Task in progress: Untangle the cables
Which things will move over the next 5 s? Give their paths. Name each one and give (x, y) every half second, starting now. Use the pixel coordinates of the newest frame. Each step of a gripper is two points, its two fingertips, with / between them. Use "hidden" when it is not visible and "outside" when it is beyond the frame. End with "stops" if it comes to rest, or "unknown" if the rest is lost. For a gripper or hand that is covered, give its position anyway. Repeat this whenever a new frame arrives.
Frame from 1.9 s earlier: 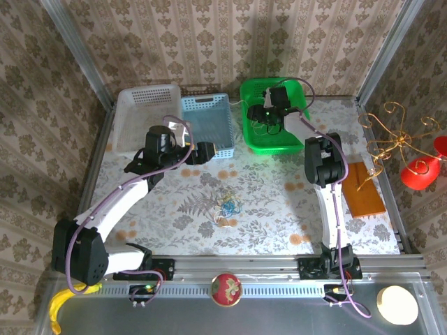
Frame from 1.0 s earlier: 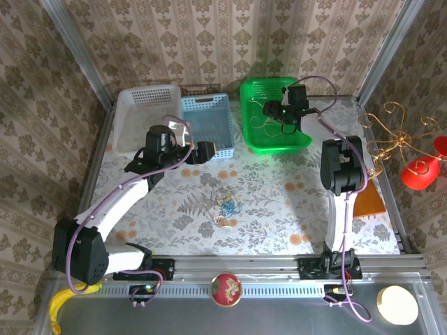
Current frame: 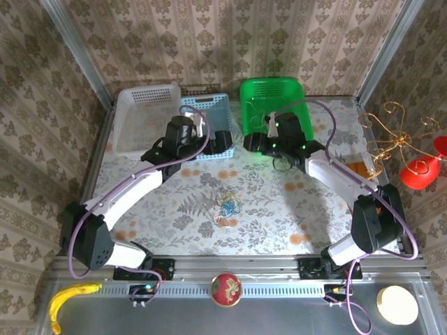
blue cable: (230, 207) (230, 207) (230, 207) (229, 207) (228, 199) (227, 186) stops
robot's left gripper: (209, 137)/(230, 136) (194, 157)/(216, 156) (188, 171)/(209, 171) (186, 174)/(208, 173) (186, 174)/(207, 173) (186, 172)/(206, 171) (196, 166)/(213, 168) (216, 161)/(231, 163) (223, 163)/(233, 165) (230, 162)/(230, 162) (228, 160)/(235, 161)
robot's right gripper: (245, 142)/(258, 145) (235, 191)/(248, 190) (243, 203)/(252, 201) (239, 207)/(247, 206) (239, 201)/(240, 201) (240, 183)/(240, 183) (241, 180)/(241, 180) stops

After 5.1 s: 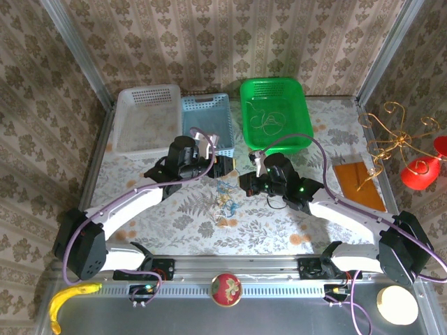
blue cable: (226, 184) (226, 184) (226, 184) (228, 184) (237, 170) (235, 164) (232, 159) (225, 153) (222, 151) (222, 152) (223, 148)
robot's left gripper: (227, 160)/(235, 162) (227, 160)/(235, 162) (230, 162)/(235, 164) (234, 164)/(234, 164) (237, 152)/(237, 152) (240, 150)/(240, 150) (229, 135)/(229, 135) (222, 132)/(222, 132) (223, 133)/(223, 133) (223, 131)/(223, 131) (221, 124)/(222, 124)
robot's right gripper: (239, 179)/(239, 179) (239, 179)/(240, 179) (239, 179)/(240, 179) (236, 179)/(243, 178) (231, 177)/(243, 172) (232, 170)/(241, 166) (245, 180)/(249, 179) (249, 180)/(253, 179) (243, 166)/(251, 164) (237, 170)/(245, 168) (231, 168)/(238, 165)

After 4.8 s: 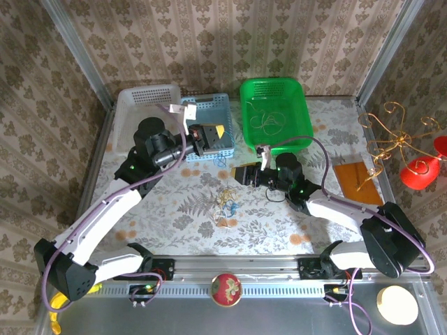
blue cable: (223, 153) (223, 141) (226, 136) (230, 135) (229, 132) (225, 126) (215, 112) (201, 86) (203, 81) (209, 100) (211, 123)
robot's left gripper: (222, 128)/(222, 128) (218, 117)/(218, 117) (213, 109)/(213, 109) (219, 108)/(219, 108) (221, 109)/(221, 109) (211, 82)/(212, 82) (192, 52)/(192, 52) (199, 45)/(200, 45) (201, 45)/(201, 45) (205, 60)/(205, 60) (202, 93)/(212, 89)
robot's right gripper: (233, 170)/(240, 167) (229, 171)/(236, 165) (221, 172)/(231, 162) (215, 158)/(226, 149) (219, 147)/(220, 146) (227, 167)/(228, 167) (233, 178)/(233, 177) (221, 171)/(232, 166) (240, 155)/(253, 151) (261, 160)/(276, 158) (260, 166)/(274, 164)

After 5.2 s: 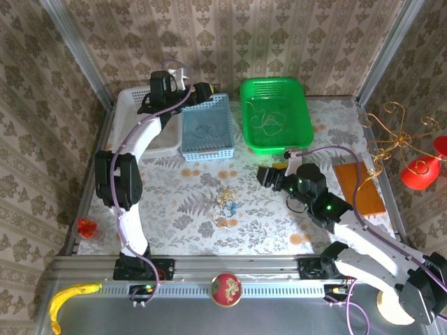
white cable: (222, 216) (222, 216) (222, 216) (222, 216) (223, 210) (224, 202) (227, 191) (229, 181) (229, 177) (230, 173) (233, 163)
yellow cable: (226, 197) (226, 197) (226, 197) (226, 197) (226, 197) (226, 196) (227, 195) (229, 194) (229, 191) (230, 187) (230, 182)
blue cable: (231, 207) (231, 207) (231, 207) (231, 207) hidden hidden hidden (236, 204) (236, 202) (236, 200) (236, 194)
robot's left gripper: (200, 93)/(212, 89) (192, 101)/(206, 98) (183, 144)/(198, 141) (180, 148)/(195, 144) (179, 148)/(194, 144) (180, 149)/(194, 146) (189, 159)/(203, 159) (202, 179)/(217, 184) (216, 185)/(231, 194) (225, 180)/(239, 188) (232, 181)/(232, 181)
robot's right gripper: (259, 167)/(273, 166) (248, 176)/(261, 173) (230, 215)/(240, 209) (227, 232)/(235, 224) (225, 228)/(229, 223) (226, 205)/(226, 205) (235, 176)/(235, 176) (235, 172)/(235, 171) (236, 169)/(236, 168) (235, 164)/(235, 164) (238, 152)/(238, 152)

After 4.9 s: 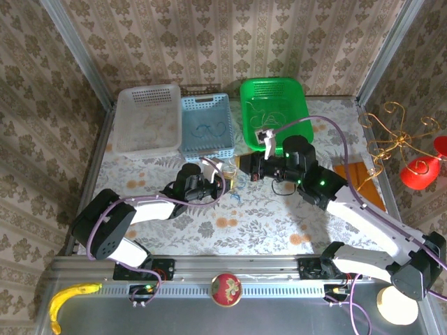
white cable: (230, 168) (242, 143) (242, 131) (242, 129) (242, 128) (239, 128) (232, 129) (240, 119) (250, 107) (261, 95) (277, 38)
yellow cable: (230, 181) (228, 184) (228, 176) (233, 171) (238, 165) (239, 165) (232, 172) (229, 172) (227, 171) (224, 170) (218, 173)
robot's left gripper: (232, 180)/(233, 180) (226, 187)/(226, 187) (222, 185)/(227, 187) (219, 185)/(225, 188) (214, 174)/(226, 182) (212, 176)/(225, 184) (215, 176)/(226, 185) (217, 176)/(228, 185) (229, 177)/(229, 177) (220, 176)/(220, 176) (212, 175)/(213, 175)
robot's right gripper: (236, 159)/(236, 159) (252, 120)/(252, 120) (248, 111)/(248, 110) (250, 91)/(251, 91) (246, 101)/(247, 101) (239, 113)/(239, 113) (232, 118)/(233, 118) (228, 117)/(229, 117) (224, 120)/(224, 120) (274, 67)/(275, 67) (296, 26)/(297, 26)

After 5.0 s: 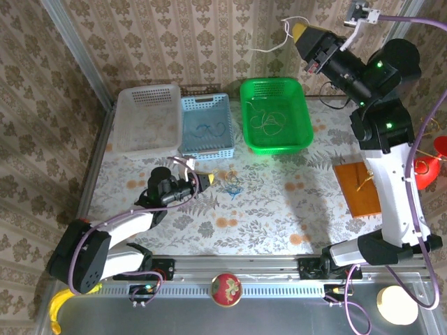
white cable: (277, 38) (273, 100) (268, 112) (270, 124) stops
yellow cable: (218, 173) (207, 165) (193, 152) (192, 150) (192, 149) (198, 151) (205, 153) (206, 153) (206, 152) (207, 150) (209, 146)
robot's left gripper: (213, 175)/(213, 175) (206, 166)/(206, 166) (191, 154)/(191, 154) (190, 150)/(191, 150) (191, 151)/(191, 151) (197, 152)/(197, 152) (206, 157)/(206, 157) stops
robot's right gripper: (297, 26)/(297, 26) (273, 64)/(273, 64) (268, 80)/(269, 80) (259, 89)/(271, 92) (224, 124)/(233, 122) (214, 158)/(220, 153) (207, 158)/(212, 154) (209, 153)/(212, 151) (213, 151)/(218, 147) (208, 153)/(211, 150) (211, 149)/(211, 148)

